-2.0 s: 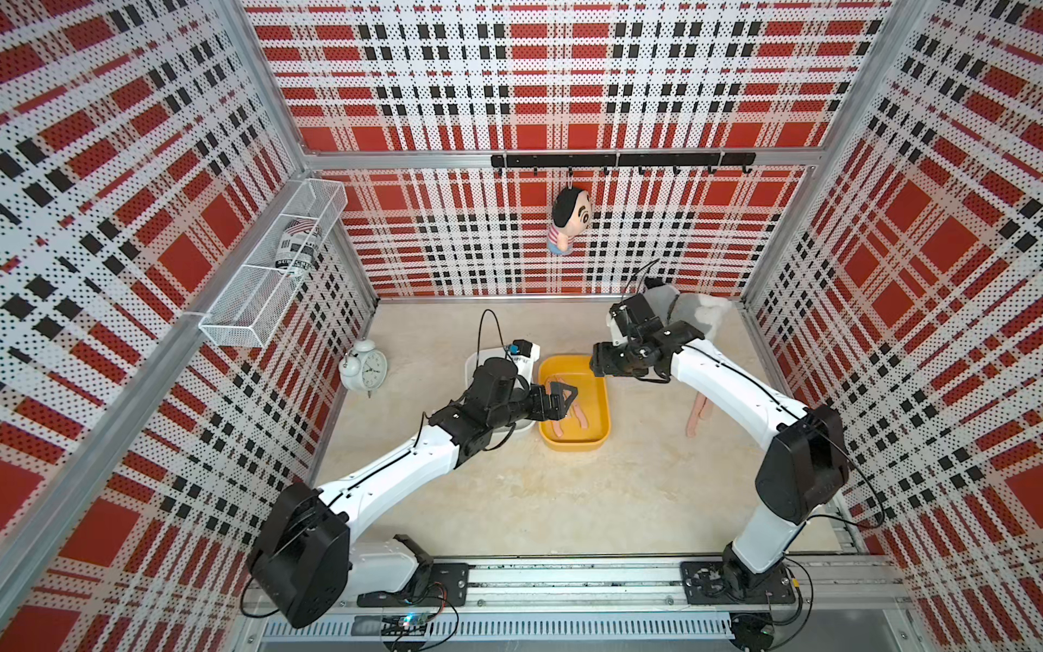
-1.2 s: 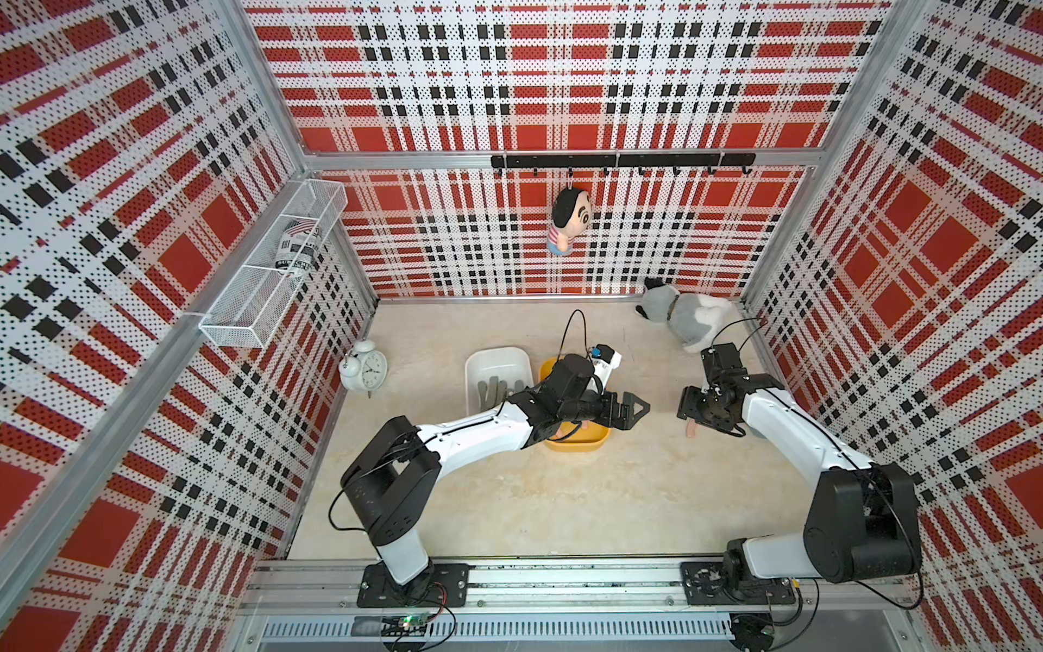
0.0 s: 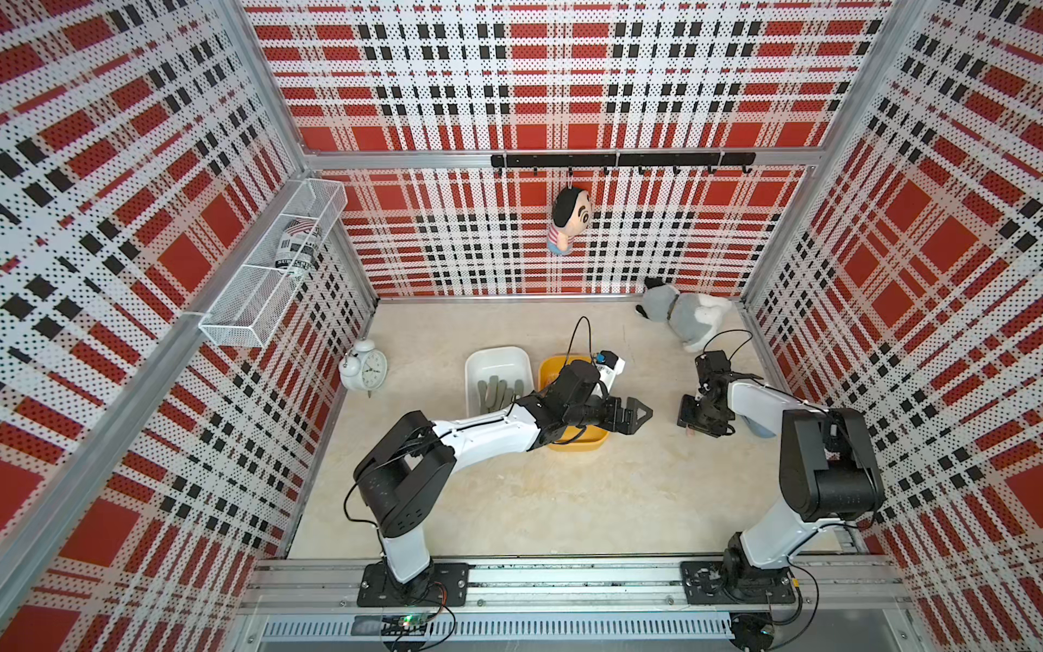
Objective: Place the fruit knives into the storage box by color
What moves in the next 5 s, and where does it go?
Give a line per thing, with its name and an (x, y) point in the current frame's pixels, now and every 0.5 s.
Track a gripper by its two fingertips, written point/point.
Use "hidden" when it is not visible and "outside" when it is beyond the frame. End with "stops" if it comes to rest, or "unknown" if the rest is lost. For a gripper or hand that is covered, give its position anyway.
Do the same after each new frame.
pink fruit knife: (694, 416) (694, 416) (682, 411) (680, 409) (680, 408) (674, 406) (667, 403) (653, 395) (633, 385) (611, 377) (593, 388)
robot's left gripper: (620, 405)/(652, 415) (617, 404)/(650, 412) (613, 403)/(645, 411) (609, 404)/(641, 412) (609, 403)/(641, 410) (607, 404)/(639, 411) (603, 400)/(635, 407) (592, 397)/(625, 402) (575, 392)/(608, 396) (558, 398)/(591, 400) (547, 403)/(580, 404)
robot's right gripper: (680, 423)/(700, 430) (684, 423)/(693, 426) (674, 426)/(682, 427) (669, 423)/(683, 426) (671, 421)/(683, 422) (669, 421)/(677, 422) (663, 418)/(670, 419) (653, 406)/(660, 406) (634, 385)/(642, 385) (607, 380)/(614, 379) (588, 388)/(595, 387)

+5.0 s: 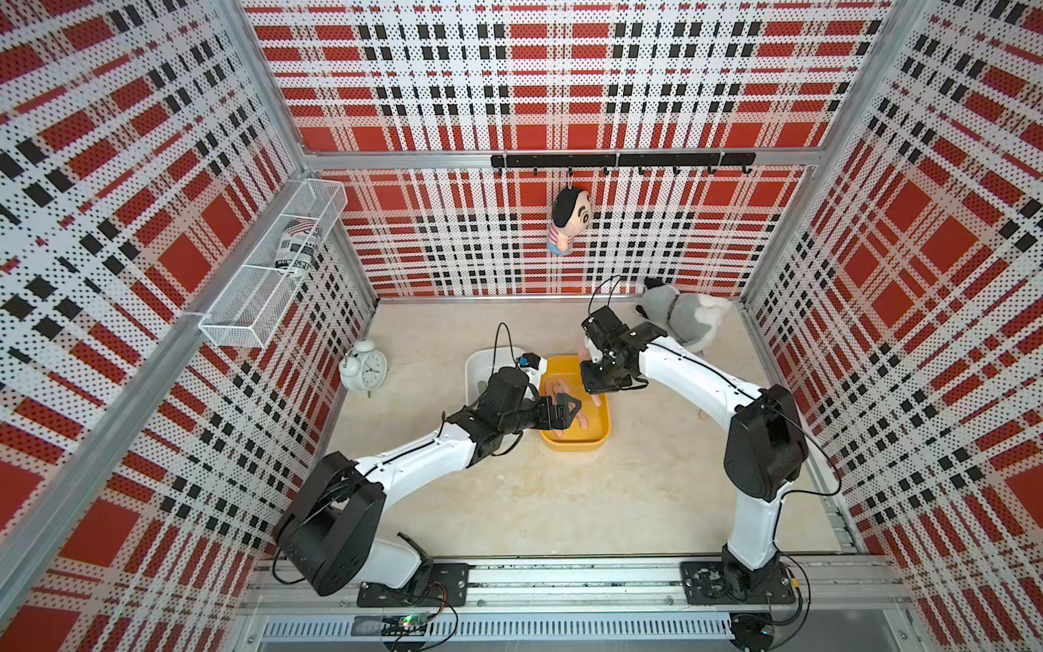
pink fruit knife: (593, 388) (588, 398) (588, 401) (587, 404) stops
robot's left gripper: (547, 403)/(580, 404) (541, 408)/(574, 409) (540, 408)/(573, 408) (539, 408)/(572, 409) (538, 408)/(571, 409) (539, 402)/(572, 403) (573, 377)/(606, 380) (613, 382)/(646, 389) (629, 386)/(662, 394) (627, 389)/(659, 398) (619, 396)/(652, 404)
robot's right gripper: (588, 388)/(595, 387) (582, 399)/(589, 399) (580, 400)/(586, 399) (584, 411)/(591, 410) (579, 411)/(597, 409) (573, 384)/(594, 381) (608, 373)/(632, 374) (682, 389)/(707, 398) (703, 392)/(727, 401) (698, 405)/(720, 413) (696, 409)/(714, 416)

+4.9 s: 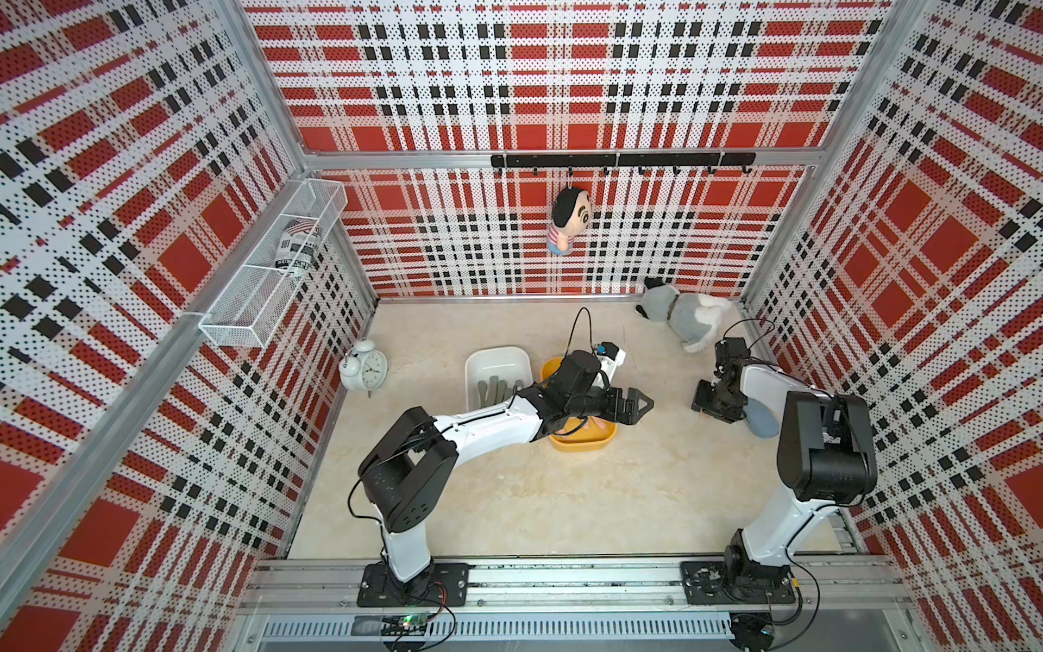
robot's left gripper: (621, 397)/(653, 405) (615, 398)/(648, 406) (614, 398)/(647, 406) (610, 399)/(642, 406) (606, 396)/(639, 402) (603, 397)/(636, 403) (600, 396)/(633, 402) (595, 397)/(628, 403) (582, 399)/(615, 403) (560, 396)/(594, 399) (542, 409)/(577, 410)
robot's right gripper: (696, 408)/(715, 416) (696, 410)/(712, 416) (697, 410)/(708, 415) (698, 411)/(706, 414) (695, 411)/(703, 414) (688, 411)/(696, 414) (674, 408)/(682, 410) (654, 408)/(662, 409) (645, 393)/(653, 394) (629, 377)/(638, 378) (592, 382)/(601, 382)

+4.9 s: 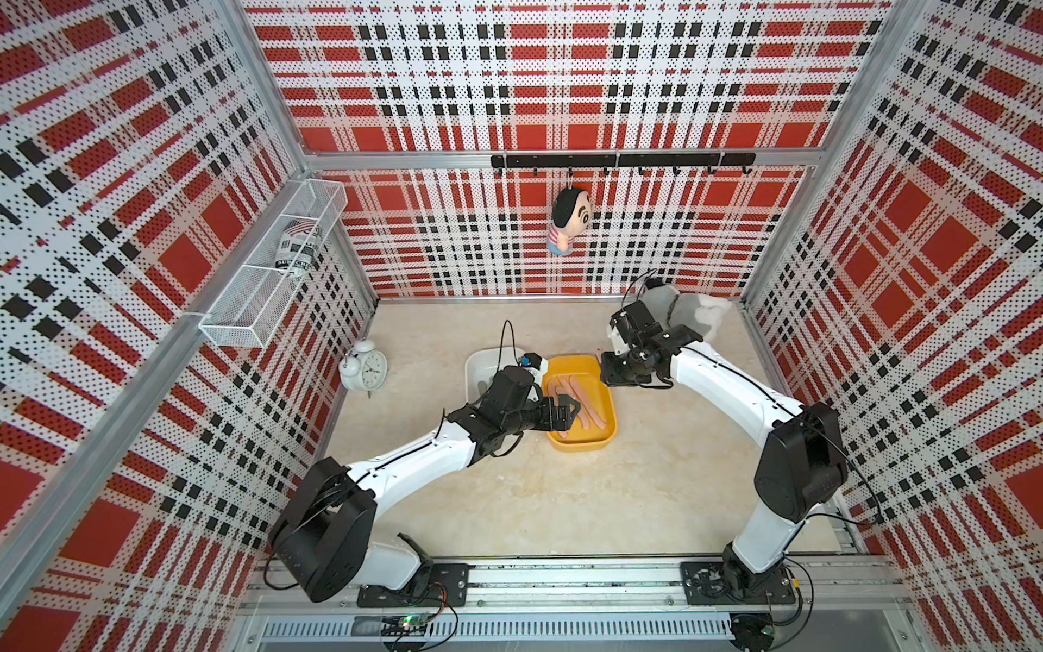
pink fruit knife: (592, 409) (592, 409) (592, 409) (592, 409) (592, 409) (592, 409) (592, 409) (592, 409) (609, 408) (626, 407) (632, 407)
pink fruit knife: hidden (585, 388) (581, 393) (578, 397) (576, 398) (575, 398) (575, 398) (575, 398) (594, 397) (611, 396) (616, 396)
yellow storage box: (579, 401) (579, 401) (579, 401) (579, 401) (579, 401) (579, 401) (579, 401) (579, 401) (597, 401) (614, 401) (619, 399)
robot's left gripper: (544, 405)/(579, 406) (536, 419)/(571, 420) (535, 425)/(569, 425) (536, 424)/(570, 425) (536, 425)/(569, 426) (532, 420)/(566, 420) (554, 398)/(588, 400) (558, 402)/(592, 405) (550, 402)/(584, 403) (546, 399)/(580, 400) (516, 390)/(552, 386)
robot's right gripper: (602, 378)/(610, 378) (581, 392)/(589, 392) (577, 400)/(585, 399) (576, 403)/(584, 403) (571, 403)/(588, 403) (566, 387)/(585, 387) (598, 375)/(620, 375) (600, 399)/(614, 399) (612, 403)/(616, 403) (642, 404)/(645, 404) (638, 389)/(660, 390)

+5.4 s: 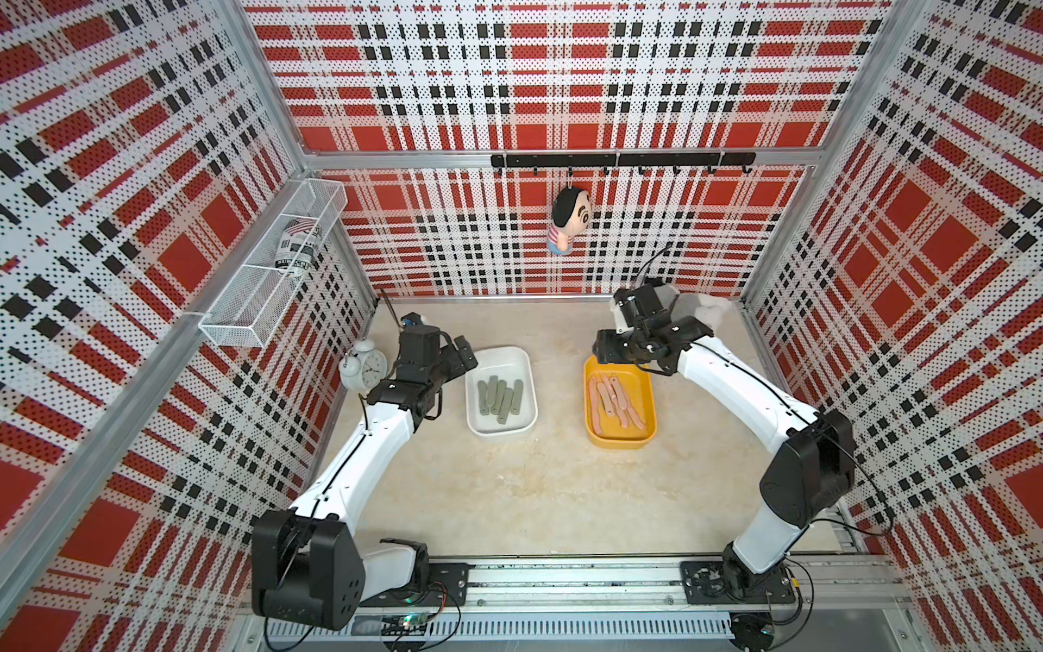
white storage box: (500, 390) (500, 390) (504, 391) (522, 395) (543, 400) (551, 401) (555, 406) stops
robot's left gripper: (433, 364)/(471, 346) (437, 384)/(471, 365) (465, 383)/(495, 366) (494, 385)/(525, 371) (515, 388)/(545, 374) (520, 392)/(551, 378) (522, 405)/(554, 392) (495, 394)/(528, 379) (412, 335)/(461, 321) (394, 419)/(439, 404) (387, 408)/(430, 394)
robot's right gripper: (595, 350)/(617, 350) (533, 392)/(552, 390) (530, 392)/(549, 391) (576, 371)/(594, 372) (604, 365)/(624, 367) (631, 379)/(653, 382) (646, 378)/(670, 382) (646, 364)/(680, 372) (685, 348)/(729, 351) (701, 387)/(748, 393) (695, 395)/(738, 402)

